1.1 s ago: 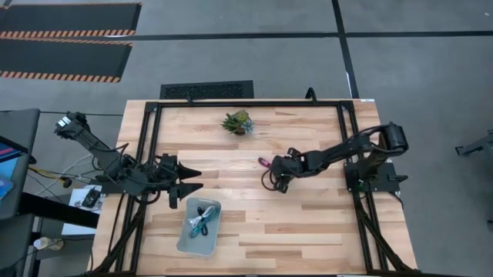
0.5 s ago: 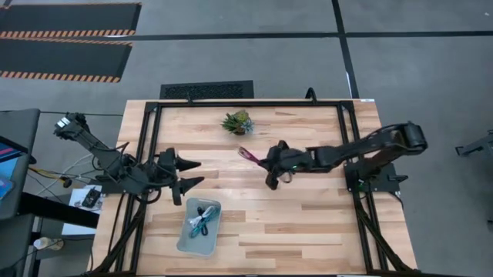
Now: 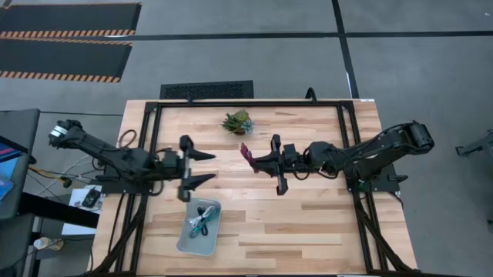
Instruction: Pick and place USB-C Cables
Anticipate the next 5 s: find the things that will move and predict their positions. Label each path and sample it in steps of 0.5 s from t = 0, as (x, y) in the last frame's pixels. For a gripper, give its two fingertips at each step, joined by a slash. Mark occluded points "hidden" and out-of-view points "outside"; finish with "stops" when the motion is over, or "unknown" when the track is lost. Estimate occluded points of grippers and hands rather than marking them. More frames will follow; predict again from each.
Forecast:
maroon coiled USB-C cable: (249, 158) (243, 168) (240, 168) (232, 171) (205, 192) (199, 227) stops
robot's left gripper: (215, 157)/(215, 174) (240, 158)/(239, 174) (248, 163)/(247, 169) (238, 165)/(238, 166) (210, 185)/(210, 185) (204, 222)/(204, 222) (198, 217)/(204, 225) (181, 164)/(177, 179) (173, 187)/(161, 200) (180, 200)/(170, 212) (179, 203)/(168, 216)
robot's right gripper: (250, 163)/(250, 163) (244, 171)/(244, 171) (243, 173)/(243, 173) (253, 177)/(252, 169) (273, 167)/(275, 158) (270, 171)/(272, 163) (266, 171)/(267, 159) (305, 152)/(302, 137) (313, 157)/(310, 145) (306, 162)/(305, 151) (302, 172)/(302, 161)

